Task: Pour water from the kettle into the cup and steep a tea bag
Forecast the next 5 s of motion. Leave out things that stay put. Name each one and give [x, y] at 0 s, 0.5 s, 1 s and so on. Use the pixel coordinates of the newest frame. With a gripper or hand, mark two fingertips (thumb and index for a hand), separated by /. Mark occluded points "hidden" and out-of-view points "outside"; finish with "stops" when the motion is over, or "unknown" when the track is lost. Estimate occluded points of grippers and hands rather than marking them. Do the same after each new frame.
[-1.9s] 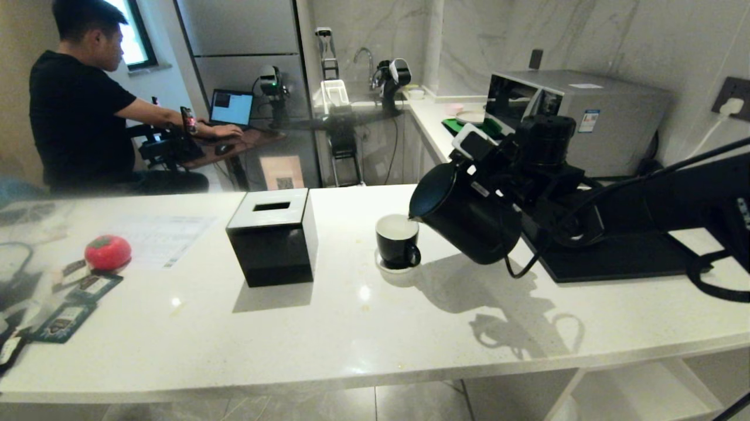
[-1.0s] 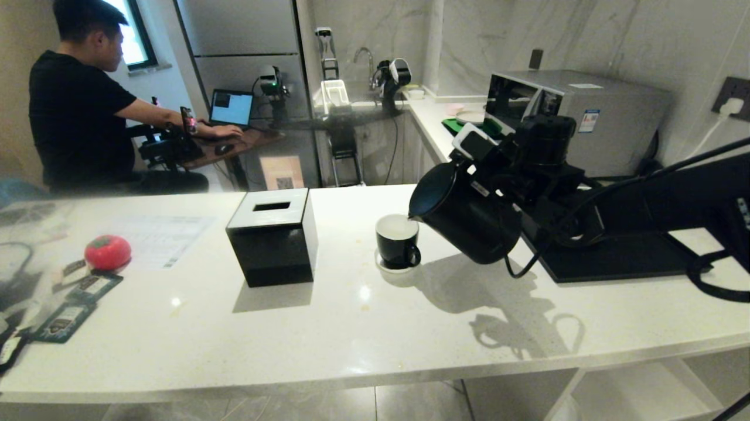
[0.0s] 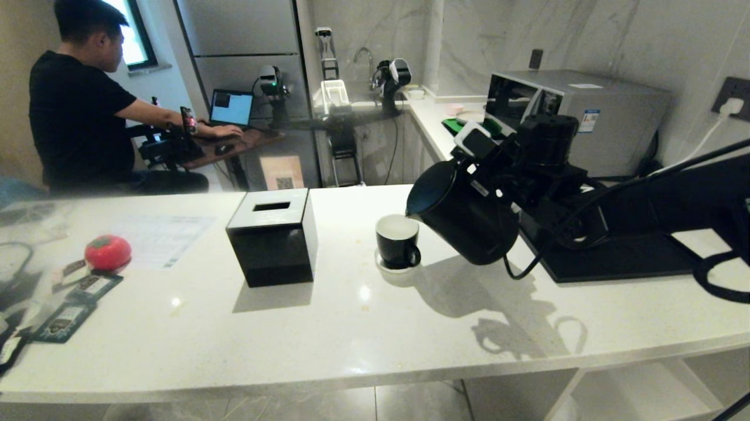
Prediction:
black electric kettle: [468, 210] [463, 207] [461, 202] [468, 200] [488, 195] [510, 189] [550, 189] [622, 199] [687, 211] [713, 215] [716, 214]
robot's right gripper: [477, 151]/[487, 141] [477, 150]/[488, 140] [483, 146]/[495, 139] [497, 148]/[510, 141] [525, 143]/[539, 138] [551, 143]/[566, 140] [592, 147]/[609, 146] [682, 162]/[704, 163] outside outside outside

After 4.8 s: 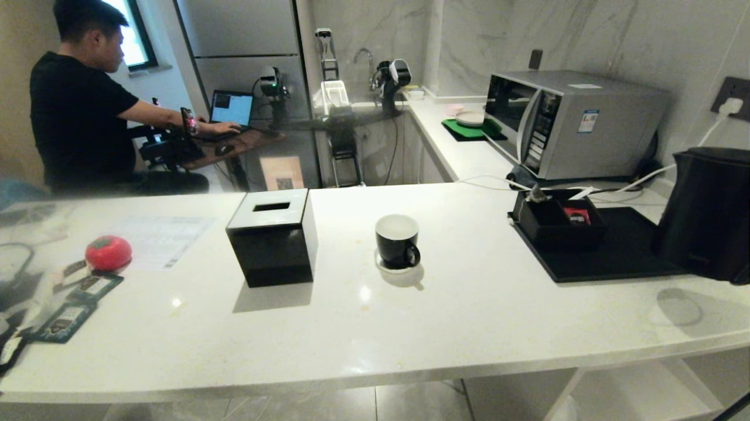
black electric kettle: [722, 215] [708, 212] [694, 210] [683, 210] [672, 211] [662, 212] stops
robot's right gripper: outside outside outside [735, 190]/outside [719, 195]/[736, 199] [714, 197]/[734, 202] [699, 195]/[745, 206] [694, 202]/outside [691, 211]/outside [699, 220]/outside [720, 238]/outside

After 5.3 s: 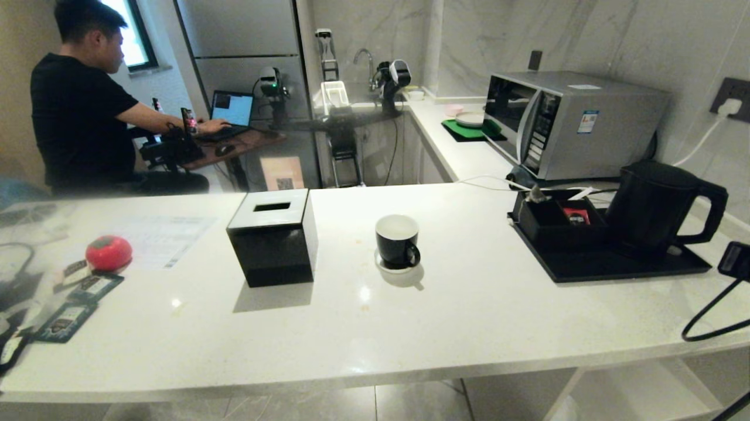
seated man's hand: [219, 125]/[231, 123] [216, 125]/[228, 123] [224, 127]/[235, 127] [229, 129]/[240, 131] [229, 132]/[239, 136] stops
robot's right gripper: [738, 247]/outside outside outside outside outside outside outside outside outside outside outside

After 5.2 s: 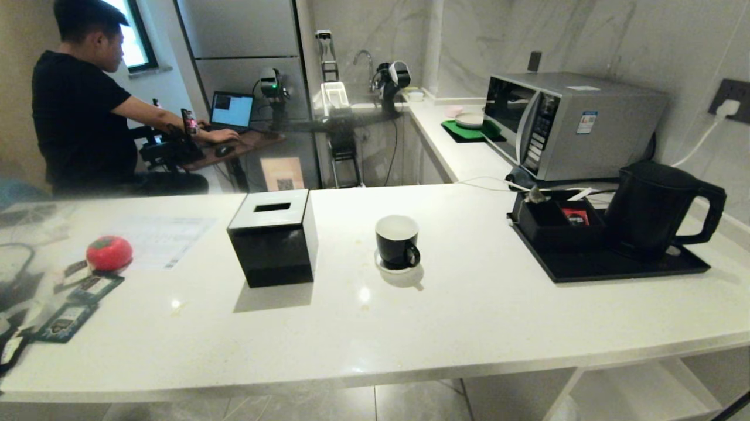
seated man's hand: [229, 133]/[239, 137] [229, 133]/[239, 137] [229, 133]/[239, 137] [229, 133]/[239, 137] [229, 133]/[239, 137] [229, 133]/[239, 137] [229, 133]/[239, 137] [229, 133]/[239, 137] [229, 133]/[239, 137] [229, 133]/[239, 137] [217, 123]/[226, 122]

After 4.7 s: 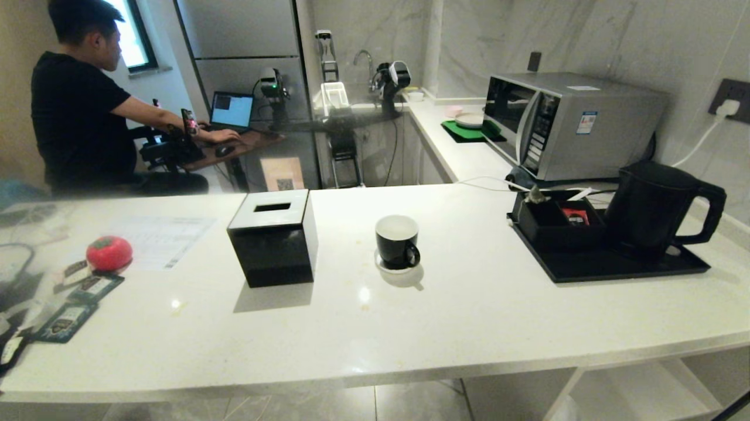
seated man's hand: [229, 133]/[239, 137] [212, 118]/[219, 115] [82, 59]/[84, 50] [59, 65]/[61, 56] [35, 77]/[58, 63] [36, 73]/[63, 65] [89, 114]/[102, 117] [162, 174]/[171, 180] [173, 188]/[181, 193] [166, 189]/[175, 195] [171, 175]/[179, 182]
robot's right gripper: outside outside outside outside outside [632, 132]/[634, 133] [587, 154]/[589, 155] [556, 170]/[585, 172] [538, 175]/[576, 177] [528, 177]/[568, 180] [524, 184]/[564, 186]

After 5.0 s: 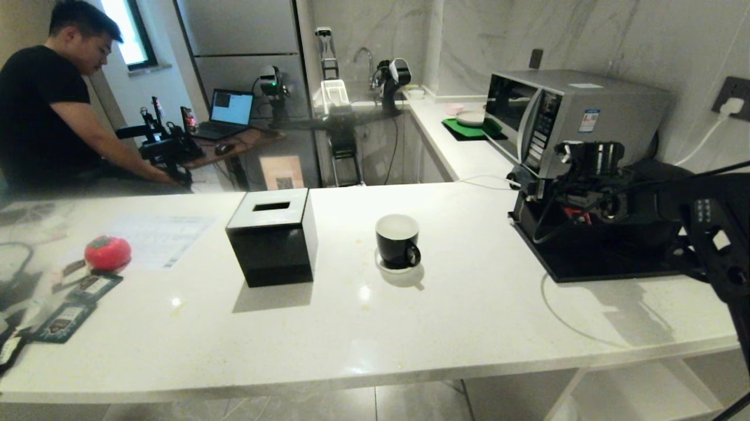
green tea bag: [537, 194] [537, 194] [537, 194] [538, 195] [539, 194] [538, 191] [534, 185] [528, 183] [521, 183] [518, 183] [497, 193]
seated man's hand: [171, 175]/[179, 182] [180, 183]/[188, 190] [173, 182]/[180, 189] [171, 179]/[178, 186] [168, 173]/[175, 180] [160, 160]/[168, 164] stops
robot's right gripper: [524, 184]/[564, 186] [524, 189]/[564, 191] [524, 191]/[563, 192] [535, 191]/[554, 191] [544, 187]/[545, 187] [545, 176]/[546, 176] [546, 162]/[548, 162] [548, 150]/[549, 150] [551, 138]/[553, 138] [543, 127]/[544, 127] [521, 124]/[523, 124]

